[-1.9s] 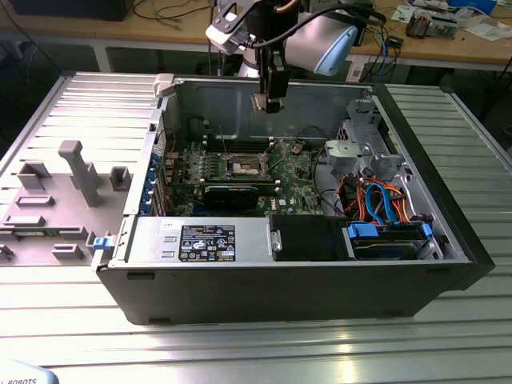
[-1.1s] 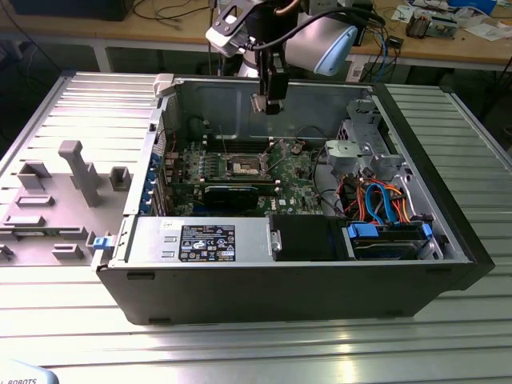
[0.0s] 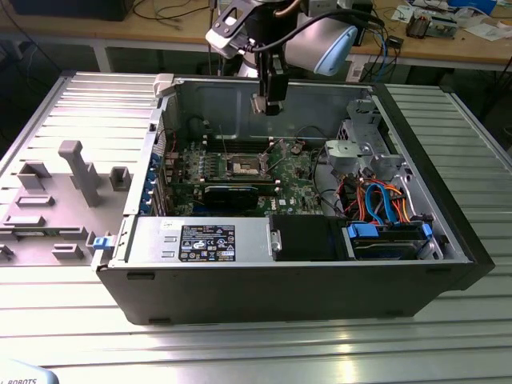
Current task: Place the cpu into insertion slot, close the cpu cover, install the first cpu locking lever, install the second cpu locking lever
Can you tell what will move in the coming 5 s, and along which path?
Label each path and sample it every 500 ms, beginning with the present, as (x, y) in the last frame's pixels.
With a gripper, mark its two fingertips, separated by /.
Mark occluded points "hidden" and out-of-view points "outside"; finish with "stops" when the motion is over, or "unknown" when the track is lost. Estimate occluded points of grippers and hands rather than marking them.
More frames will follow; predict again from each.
square silver CPU chip: (262, 104) (261, 107) (259, 110) (258, 113) (256, 115) (256, 117) (255, 118) (254, 118) (254, 121) (253, 124) (252, 126)
gripper: (271, 114)/(266, 99) (269, 115)/(264, 100) (266, 119)/(262, 104) (265, 123)/(261, 108) (262, 125)/(259, 110) (262, 127)/(259, 111) (261, 127)/(258, 111) (261, 128)/(258, 112) (260, 131)/(257, 116) (258, 134)/(257, 118) (257, 135)/(256, 120)

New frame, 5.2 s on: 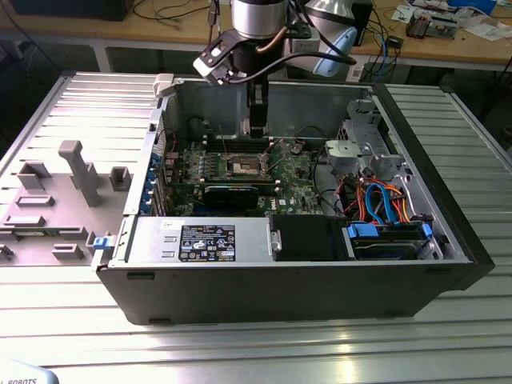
square silver CPU chip: (252, 127) (252, 129) (252, 130) (252, 130) (252, 130) (252, 133) (251, 138) (249, 142) (248, 145) stops
gripper: (256, 136)/(255, 121) (255, 139)/(254, 123) (255, 140)/(254, 125) (255, 140)/(254, 125) (255, 140)/(254, 125) (255, 141)/(254, 125) (255, 146)/(253, 131) (253, 150)/(251, 135) (252, 153)/(251, 138) stops

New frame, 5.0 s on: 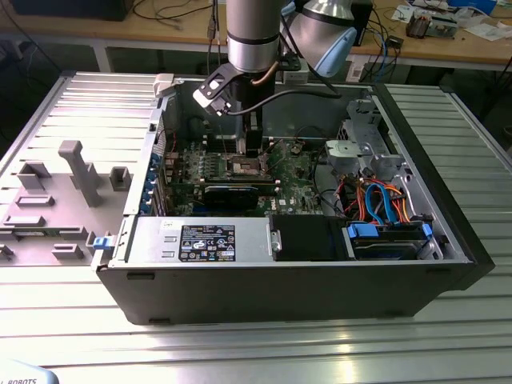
square silver CPU chip: (246, 147) (246, 147) (246, 149) (246, 150) (246, 153) (246, 155) stops
gripper: (251, 156)/(250, 141) (251, 156)/(250, 141) (251, 157)/(250, 142) (251, 158)/(250, 143) (251, 158)/(250, 143) (251, 158)/(250, 143) (251, 165)/(249, 150) stops

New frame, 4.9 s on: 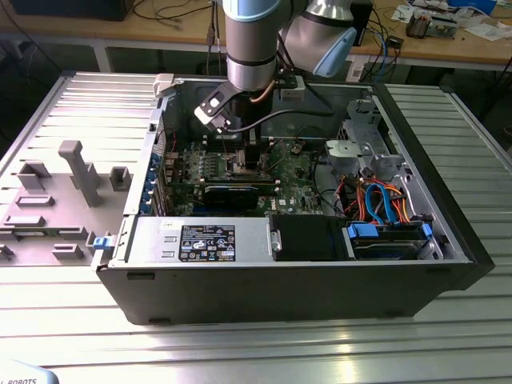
gripper: (251, 167)/(249, 152) (248, 169)/(246, 154) (247, 171)/(246, 156) (247, 173)/(246, 158) stops

